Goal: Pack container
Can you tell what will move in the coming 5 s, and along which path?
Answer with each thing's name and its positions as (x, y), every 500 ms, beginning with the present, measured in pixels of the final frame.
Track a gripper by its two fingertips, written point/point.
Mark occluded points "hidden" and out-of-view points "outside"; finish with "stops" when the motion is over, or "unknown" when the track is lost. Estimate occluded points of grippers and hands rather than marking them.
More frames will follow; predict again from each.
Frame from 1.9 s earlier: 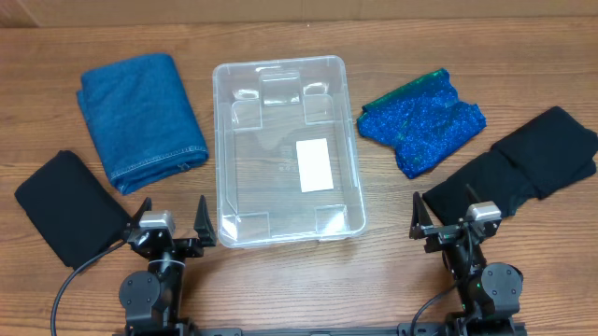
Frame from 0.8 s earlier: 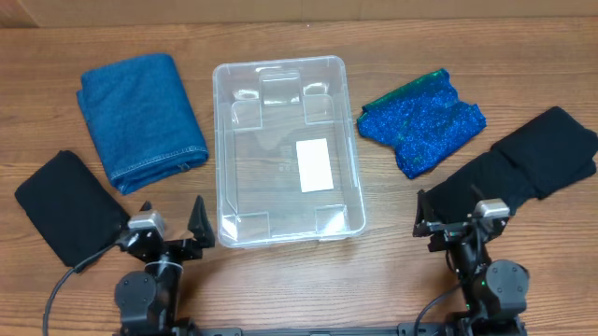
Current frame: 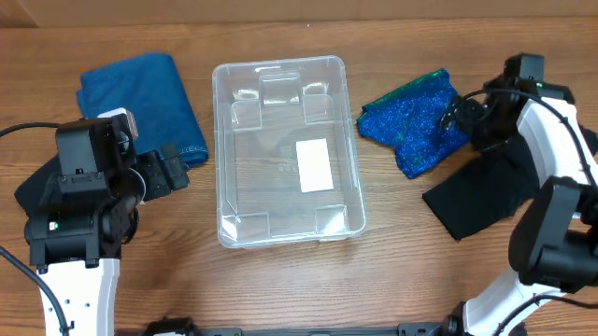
blue sequined cloth: (422, 121) (412, 121) (324, 113) (292, 130) (294, 143) stops
folded black cloth: (479, 193) (479, 193) (479, 193) (479, 193) (479, 193) (477, 192) (467, 185) (397, 144) (318, 167) (295, 201) (294, 201)
robot's right gripper: (438, 124)/(473, 145) (435, 137)/(436, 138) (356, 68)/(357, 68) (280, 128)/(281, 126) (357, 47)/(413, 39) (519, 156)/(549, 196) (480, 181)/(498, 210) (460, 104)/(461, 105) (306, 191)/(306, 189) (306, 152)/(334, 113) (592, 91)/outside

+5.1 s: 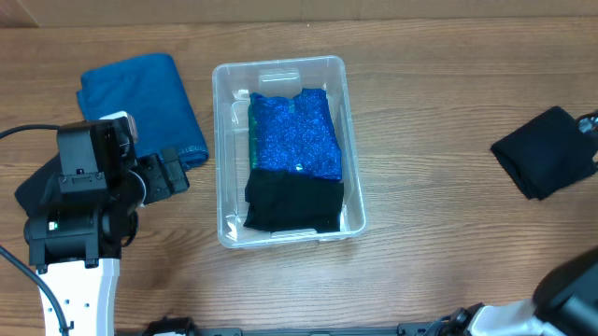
folded black cloth: (547, 152) (543, 147) (483, 118) (304, 97) (266, 116) (262, 128) stops
folded black cloth: (74, 210) (74, 210) (74, 210) (74, 210) (74, 210) (74, 210) (74, 210) (74, 210) (73, 203) (89, 176) (203, 171)
robot's left gripper: (123, 178)/(177, 160) (123, 178)/(177, 160) (123, 178)/(177, 160) (124, 182)/(177, 164) (124, 182)/(177, 164) (124, 182)/(177, 164) (41, 230)/(74, 183) (34, 258)/(48, 213) (66, 212)/(66, 209) (70, 138)/(70, 136) (269, 123)/(271, 123)
robot's right gripper: (590, 121)/outside (553, 164)/(558, 172) (515, 55)/(516, 55) (289, 98)/(290, 98) (260, 106)/(261, 105) (279, 103)/(320, 92) (424, 84)/(481, 86) (417, 101)/(470, 103) (416, 105)/(469, 107) stops

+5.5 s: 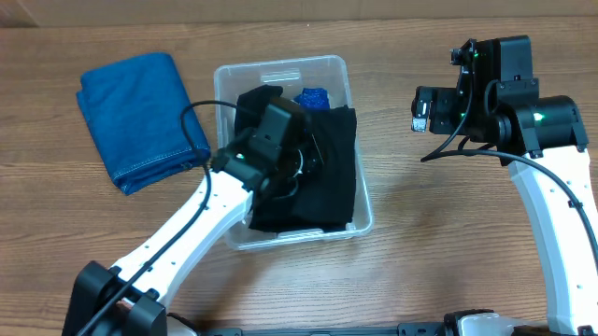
folded black cloth: (298, 202) (304, 203) (303, 201) (301, 195) (300, 192) (287, 192) stops
folded black cloth: (317, 167) (325, 181) (323, 179) (315, 172) (314, 170) (302, 173) stops
folded blue jeans: (142, 122) (142, 122) (142, 122) (142, 122) (142, 122) (142, 122) (142, 122) (142, 122) (155, 106) (151, 84) (274, 119)
robot's left gripper: (323, 157)/(325, 156) (300, 158)/(327, 149) (343, 182)/(343, 182) (310, 175)/(310, 175) (230, 146)/(253, 140) (142, 169)/(176, 144) (45, 147)/(76, 110) (99, 144)/(116, 116) (137, 125)/(137, 124) (163, 78)/(165, 77) (298, 110)/(301, 110)
robot's right gripper: (416, 107)/(469, 109) (416, 108)/(469, 110) (416, 108)/(469, 110) (416, 112)/(469, 114) (408, 159)/(422, 160) (359, 191)/(377, 188) (404, 174)/(448, 180) (404, 174)/(448, 180) (404, 179)/(449, 185) stops

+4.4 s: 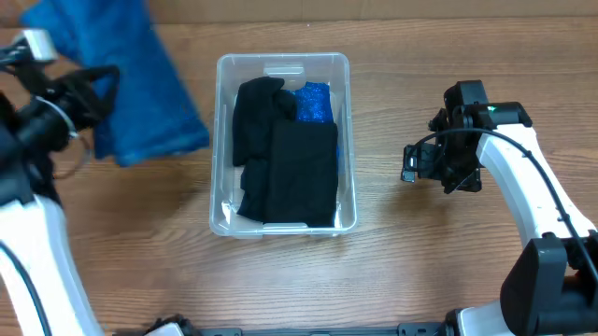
folded blue jeans: (126, 77) (250, 112) (295, 131) (289, 140) (282, 149) (278, 151) stops
robot's left gripper: (115, 70)/(116, 69) (293, 113)/(295, 113) (293, 115)/(296, 115) (224, 77)/(273, 76) (261, 111)/(264, 112) (156, 74)/(215, 64) (108, 136)/(170, 118) (120, 264)/(178, 249) stops
robot's right gripper: (404, 179)/(449, 185) (403, 180)/(448, 186) (403, 180)/(448, 186) (403, 180)/(448, 186) (403, 179)/(448, 186) (405, 123)/(451, 128) (429, 94)/(484, 94) (443, 236)/(499, 232) (443, 236)/(499, 232) (445, 231)/(500, 227) (421, 194)/(470, 189)

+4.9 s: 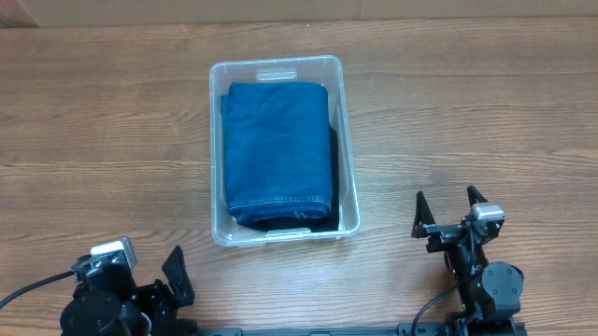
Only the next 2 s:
robot's left gripper: (120, 264)/(178, 249) (121, 264)/(178, 249) (145, 220)/(197, 213) (153, 199)/(205, 197) (153, 199)/(205, 197)

